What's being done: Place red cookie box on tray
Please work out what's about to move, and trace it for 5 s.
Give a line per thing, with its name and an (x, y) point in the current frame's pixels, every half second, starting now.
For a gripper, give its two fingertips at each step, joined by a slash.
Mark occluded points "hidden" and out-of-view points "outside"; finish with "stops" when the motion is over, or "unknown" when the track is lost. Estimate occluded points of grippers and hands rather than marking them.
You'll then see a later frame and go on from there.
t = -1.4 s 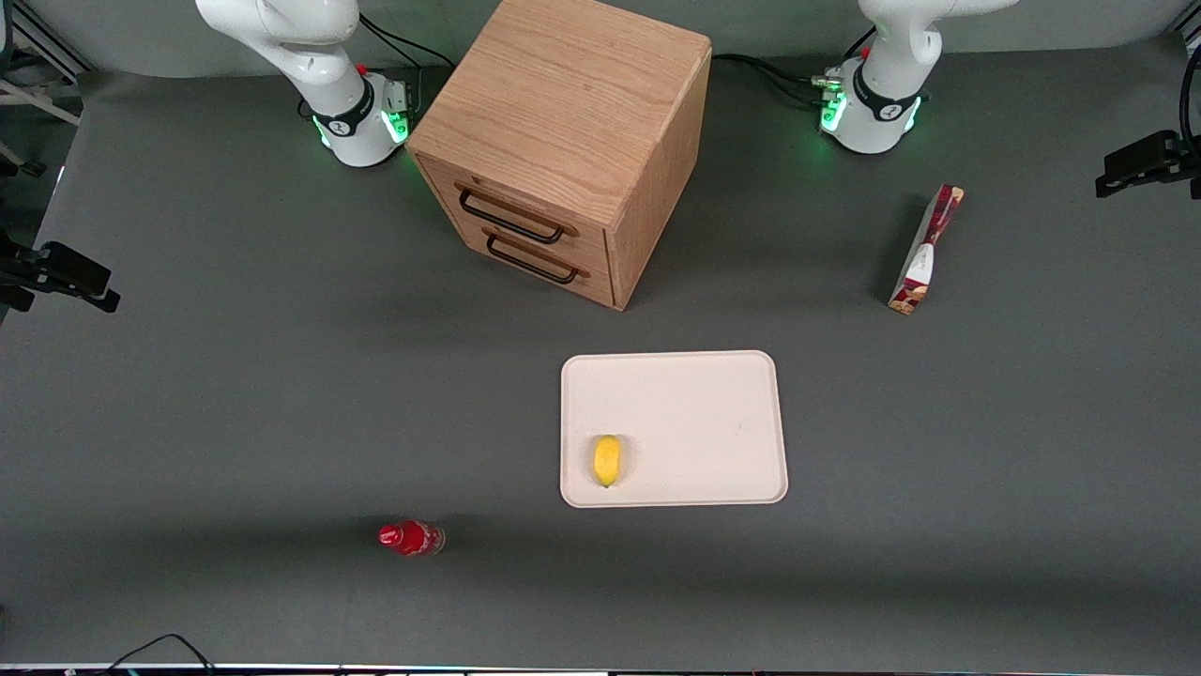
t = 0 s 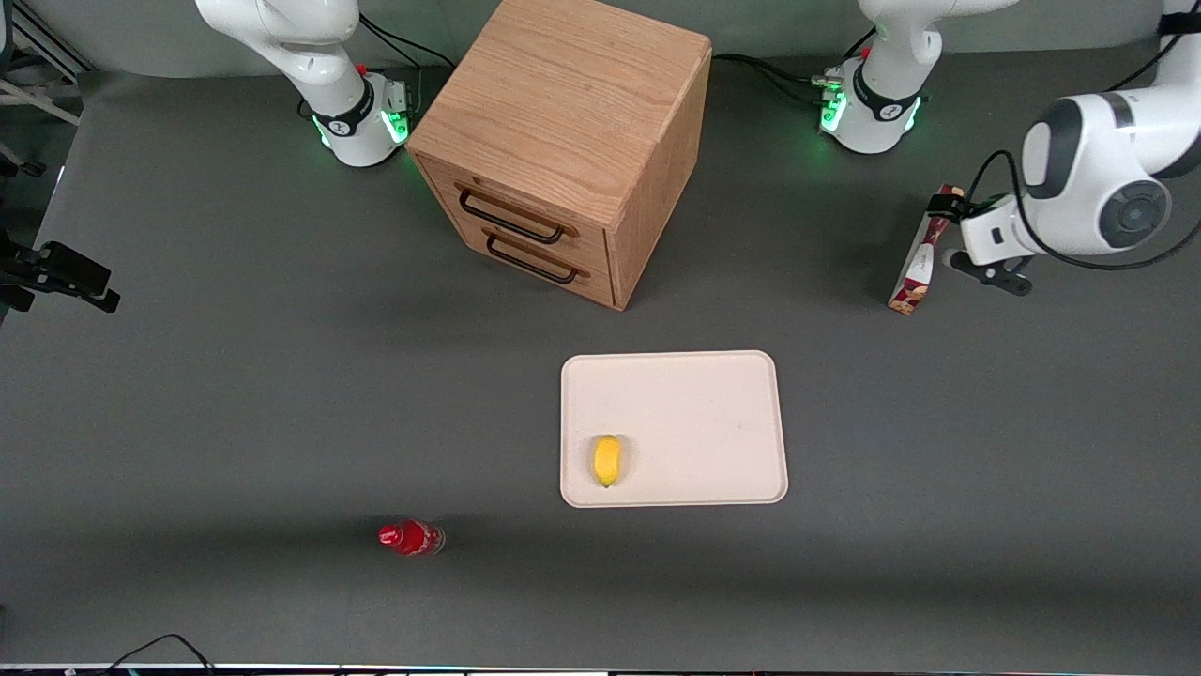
red cookie box: (925, 250) (925, 250) (930, 250) (956, 260) (984, 296) (920, 348) (828, 406) (757, 449) (762, 441) stops
gripper: (934, 212)/(981, 232) (903, 219)/(944, 240) (926, 231)/(941, 238) (969, 237)/(976, 240) (1004, 264)/(1014, 265) (881, 351)/(890, 349) (773, 432)/(781, 430) (748, 431)/(755, 429) (752, 425)/(776, 421) (804, 394)/(859, 383) (925, 320)/(996, 310)

